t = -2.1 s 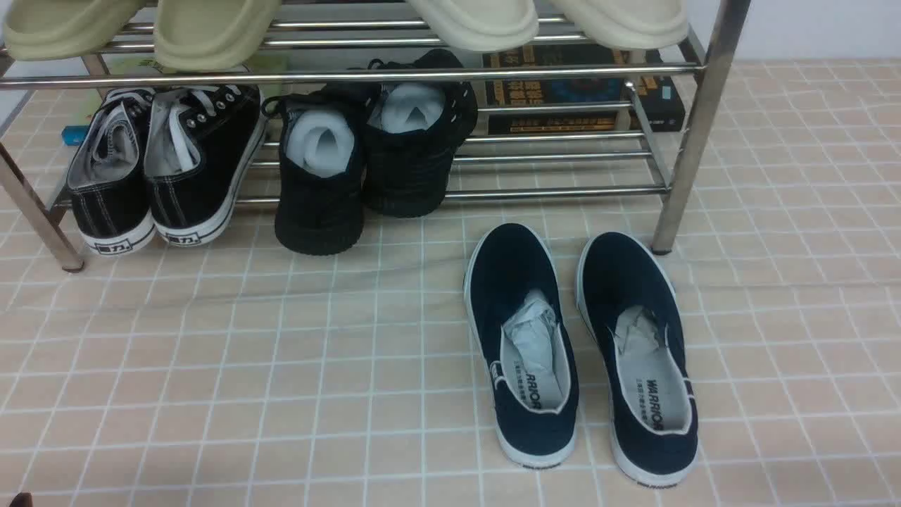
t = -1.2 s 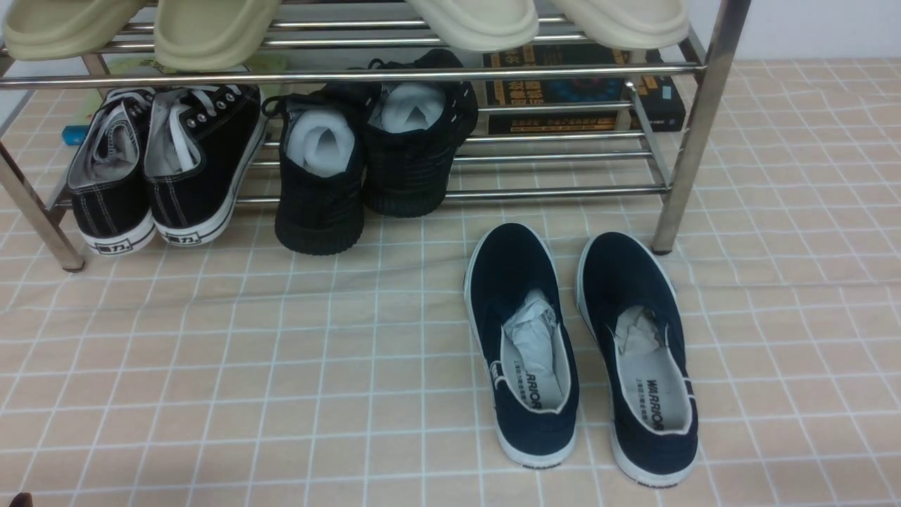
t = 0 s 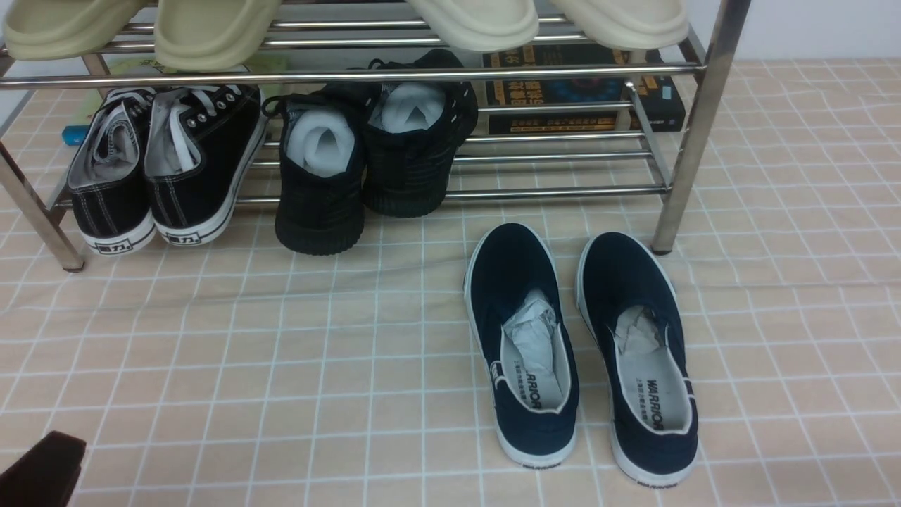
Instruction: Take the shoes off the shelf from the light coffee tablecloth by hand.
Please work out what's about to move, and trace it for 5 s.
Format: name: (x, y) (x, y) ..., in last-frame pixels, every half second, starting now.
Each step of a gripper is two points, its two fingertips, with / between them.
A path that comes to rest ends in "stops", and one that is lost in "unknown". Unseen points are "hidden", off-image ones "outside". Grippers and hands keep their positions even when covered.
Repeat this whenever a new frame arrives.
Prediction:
black canvas sneaker with white laces: (115, 166) (115, 166) (115, 166) (115, 166) (115, 166) (115, 166) (115, 166) (118, 170) (60, 164) (22, 186) (38, 346)
robot's left gripper: (58, 476)/(63, 454) outside (103, 376)/(103, 376) (143, 290)/(143, 290) (42, 199)/(43, 198) (32, 176)/(54, 166) (54, 209)/(92, 191) (79, 218)/(88, 214) outside outside outside

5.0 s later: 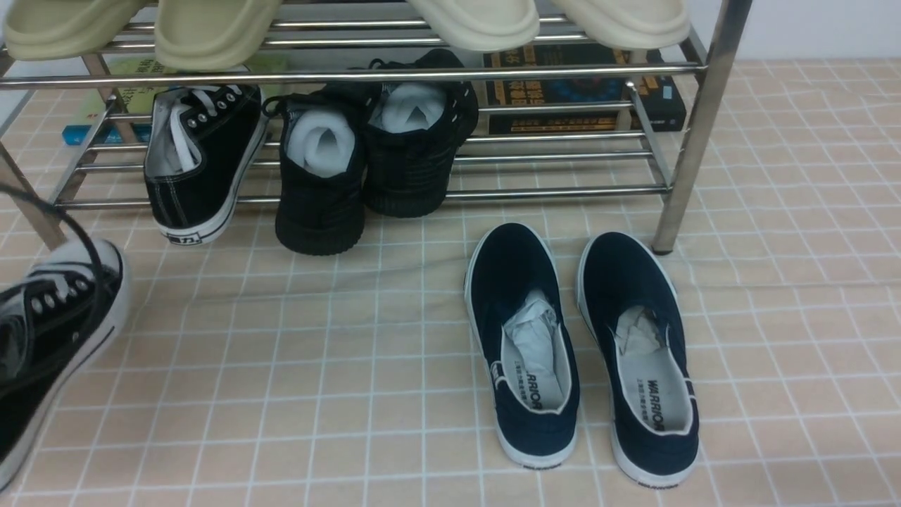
black canvas sneaker with white laces: (39, 356) (48, 377) (52, 382) (52, 396) stops
black canvas sneaker with white laces: (204, 155) (204, 155) (204, 155) (204, 155) (204, 155) (204, 155) (200, 163) (178, 204) (155, 245) (147, 302) (156, 354)
robot's left gripper: outside outside outside outside (16, 205)/(20, 203) (94, 188)/(136, 170) (126, 183)/(167, 168) (156, 202)/(164, 199) (79, 218)/(82, 217) (54, 377)/(57, 375) (91, 411)/(93, 410)

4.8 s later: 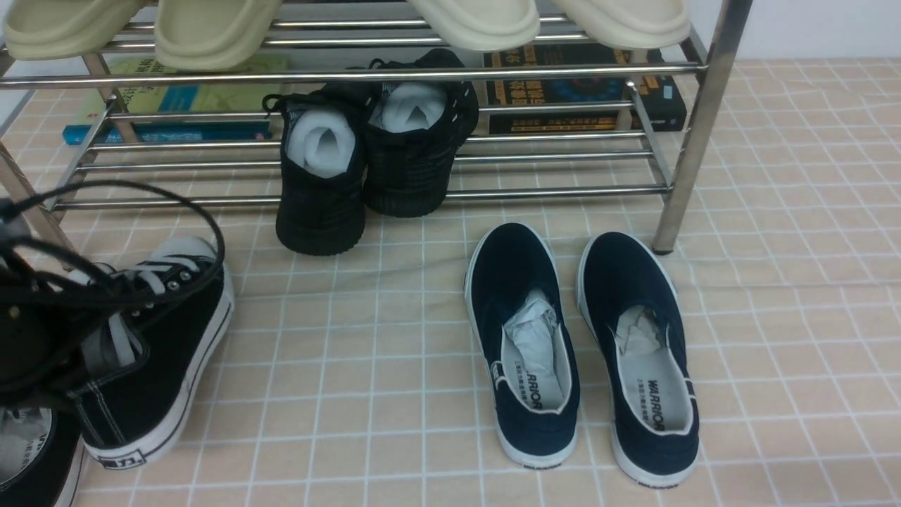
black canvas sneaker with white laces: (155, 351) (158, 359) (161, 367) (165, 375) stops
robot's left gripper: (83, 401)/(86, 399) (88, 409)/(92, 407) (58, 415)/(101, 393) outside outside (8, 444)/(11, 444) outside outside/(2, 491) outside stops

